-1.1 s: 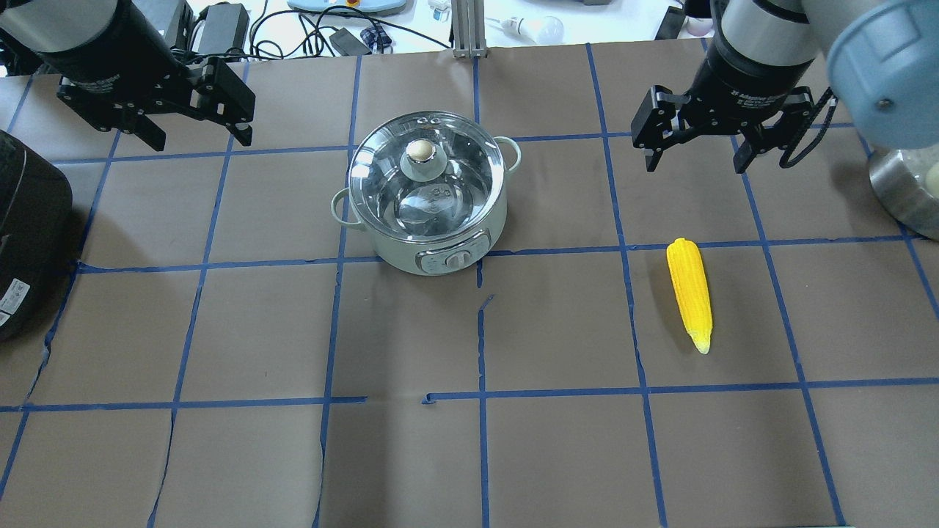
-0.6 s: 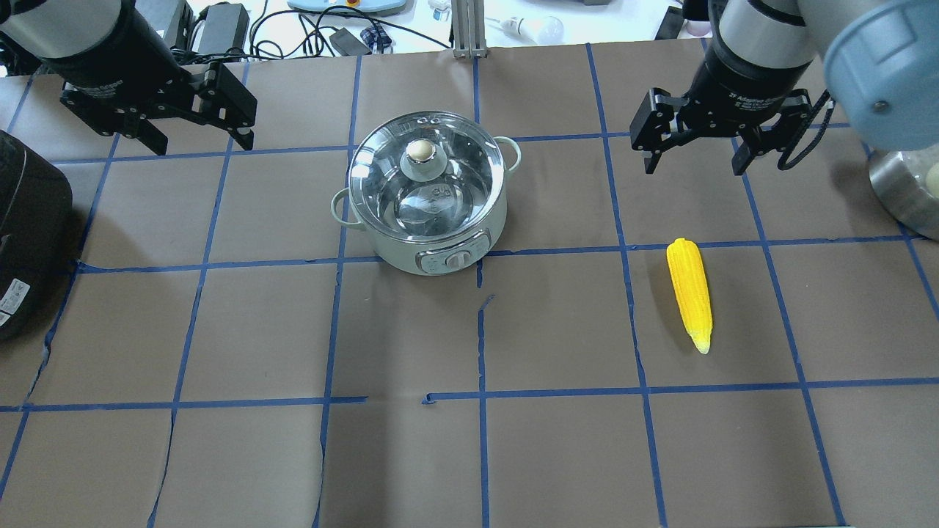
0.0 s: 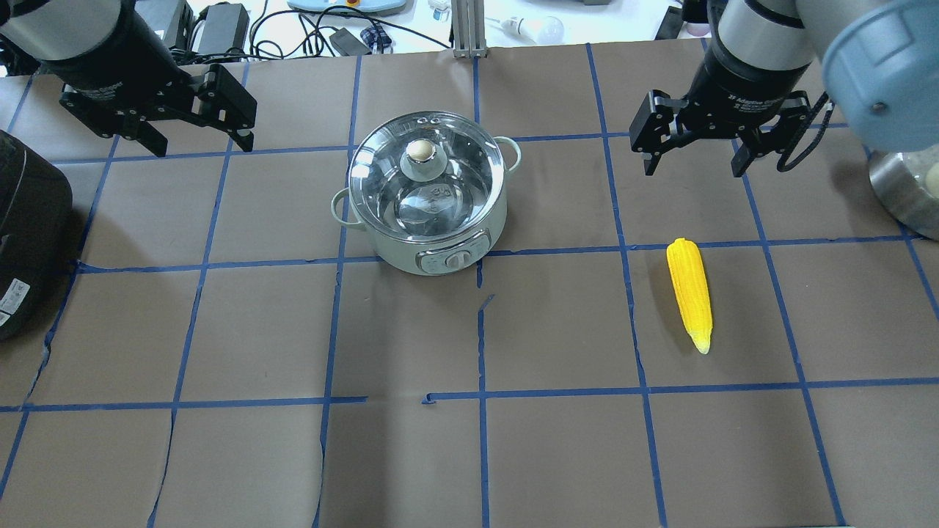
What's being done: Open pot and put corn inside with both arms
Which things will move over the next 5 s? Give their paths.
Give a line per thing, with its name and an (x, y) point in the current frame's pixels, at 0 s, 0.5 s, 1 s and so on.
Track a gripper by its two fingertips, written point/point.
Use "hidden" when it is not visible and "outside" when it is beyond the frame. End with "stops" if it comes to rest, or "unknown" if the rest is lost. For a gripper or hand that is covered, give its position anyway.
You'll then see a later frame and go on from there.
glass pot lid: (427, 175) (427, 175) (427, 175) (427, 175) (427, 175) (427, 175) (429, 176) (430, 177) (431, 176) (356, 161) (238, 141)
robot's left gripper: (169, 150)/(248, 145) (167, 151)/(247, 145) (170, 139)/(248, 134) (240, 112)/(309, 103) (363, 103)/(422, 91) (391, 132)/(447, 122) (399, 149)/(454, 142) (408, 153)/(449, 148) (414, 159)/(444, 155) (379, 120)/(411, 114) (211, 94)/(245, 88)
robot's right gripper: (649, 171)/(731, 172) (649, 174)/(731, 174) (649, 175)/(731, 175) (649, 176)/(731, 176) (660, 172)/(742, 171) (709, 165)/(792, 166) (735, 198)/(807, 195) (689, 242)/(750, 240) (655, 272)/(710, 269) (651, 285)/(704, 282) (657, 289)/(706, 286)

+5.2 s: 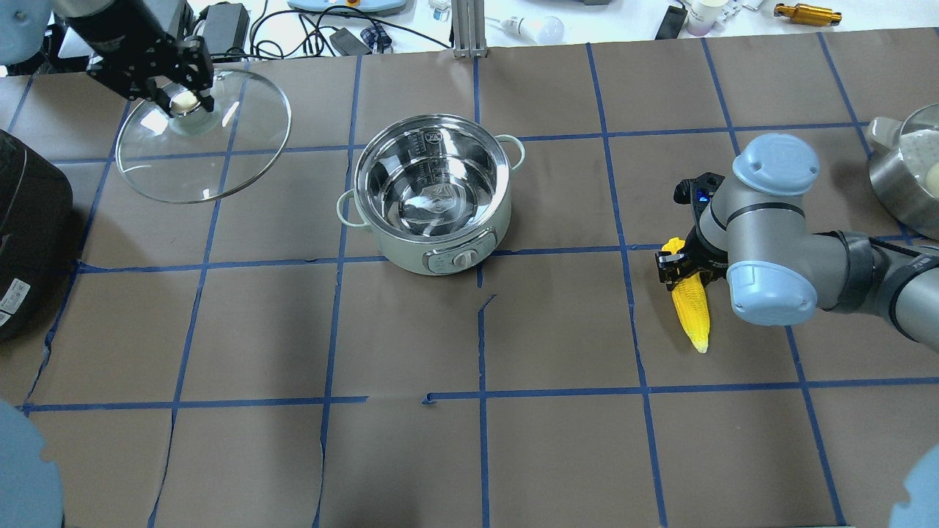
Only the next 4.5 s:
glass pot lid: (202, 135) (184, 192) (197, 219) (205, 235) stops
yellow corn cob: (688, 293) (682, 226) (629, 161) (516, 134) (444, 169) (434, 192) stops
robot's left gripper: (177, 112)/(210, 107) (158, 178)/(186, 174) (176, 207)/(203, 202) (184, 222)/(210, 217) (169, 214)/(209, 208) (155, 154)/(214, 145) (162, 141)/(230, 127) (179, 164)/(255, 153) (200, 168)/(279, 162) (200, 161)/(279, 154)
robot's right gripper: (663, 288)/(699, 286) (671, 223)/(698, 221) (599, 133)/(629, 134) (489, 115)/(513, 117) (422, 154)/(443, 156) (416, 180)/(440, 179) (402, 172)/(459, 172) (474, 132)/(539, 135) (598, 129)/(673, 132) (642, 155)/(724, 156)

